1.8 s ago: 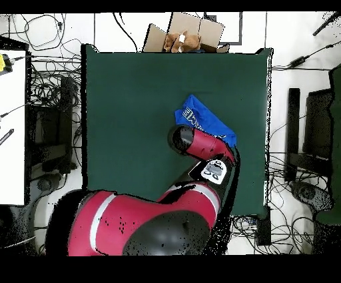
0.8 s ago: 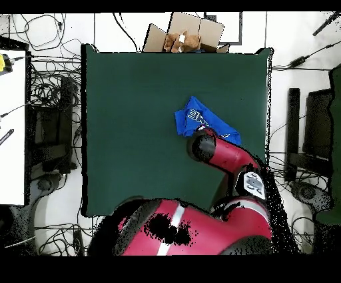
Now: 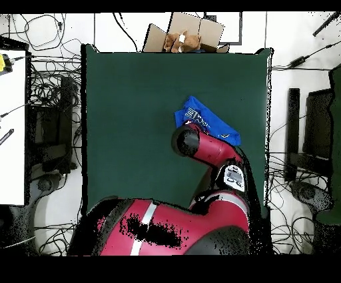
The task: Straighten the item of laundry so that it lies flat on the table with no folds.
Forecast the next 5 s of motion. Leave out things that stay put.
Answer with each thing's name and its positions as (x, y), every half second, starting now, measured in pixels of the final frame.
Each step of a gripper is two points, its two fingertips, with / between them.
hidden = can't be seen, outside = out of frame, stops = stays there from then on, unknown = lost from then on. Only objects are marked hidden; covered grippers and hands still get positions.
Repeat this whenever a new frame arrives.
blue printed T-shirt: (207, 126) (207, 126) (208, 125) (207, 124) (203, 119) (196, 110) (188, 102) stops
gripper: (200, 126)/(200, 126) (201, 125)/(201, 125) (201, 125)/(201, 125) (200, 124)/(200, 124) (198, 118)/(198, 118) (188, 103)/(188, 103) (181, 94)/(181, 94) (191, 108)/(191, 108) (234, 131)/(234, 131) (270, 144)/(270, 144) (269, 140)/(269, 140)

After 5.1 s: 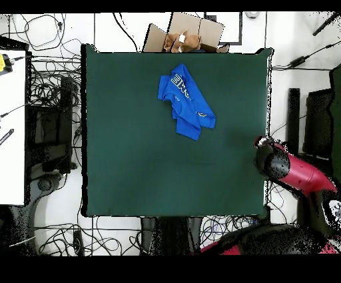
blue printed T-shirt: (186, 102) (186, 102) (186, 102) (186, 102) (186, 102) (187, 102) (190, 102) (192, 101) stops
gripper: (267, 139)/(267, 139) (260, 132)/(260, 132) (252, 128)/(252, 128) (236, 122)/(236, 122) (214, 116)/(214, 116) (212, 122)/(212, 122) (221, 118)/(221, 118) (223, 117)/(223, 117) (224, 117)/(224, 117) (225, 116)/(225, 116) (227, 116)/(227, 116)

